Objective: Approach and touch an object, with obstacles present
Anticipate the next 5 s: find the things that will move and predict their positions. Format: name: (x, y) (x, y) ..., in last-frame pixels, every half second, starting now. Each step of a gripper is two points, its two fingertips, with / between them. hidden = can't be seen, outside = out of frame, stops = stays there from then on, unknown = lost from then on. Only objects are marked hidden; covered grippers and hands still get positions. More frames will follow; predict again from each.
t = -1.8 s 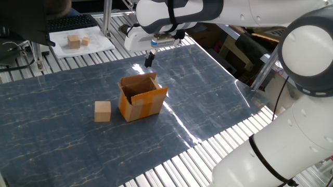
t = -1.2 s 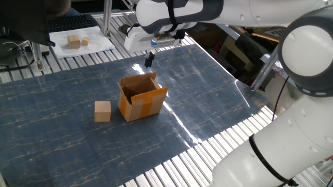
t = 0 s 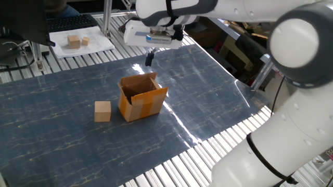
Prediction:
robot gripper: (147, 65)/(149, 66) (148, 60)/(150, 60) (148, 54)/(151, 54) (148, 54)/(151, 54) (145, 55)/(149, 55) (138, 58)/(142, 58) (130, 62)/(133, 62) (119, 70)/(122, 70) (109, 78)/(112, 78) (104, 89)/(108, 90) (103, 94)/(107, 94)

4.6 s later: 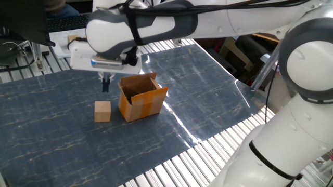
robot gripper: (104, 92)/(107, 92) (103, 94)/(107, 94) (103, 94)/(107, 94) (103, 97)/(106, 97) (103, 99)/(106, 100) (101, 105)/(105, 106) (100, 110)/(104, 110) (97, 115)/(101, 116) (97, 119)/(100, 120) stops

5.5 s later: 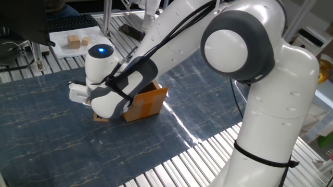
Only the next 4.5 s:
robot gripper: (98, 117)/(101, 118) (97, 115)/(100, 116) (97, 114)/(100, 115) (98, 112)/(101, 113) (98, 110)/(102, 111) (102, 106)/(106, 107) (108, 96)/(111, 96) (113, 86)/(116, 85) (119, 74)/(122, 74) (123, 68)/(126, 68)

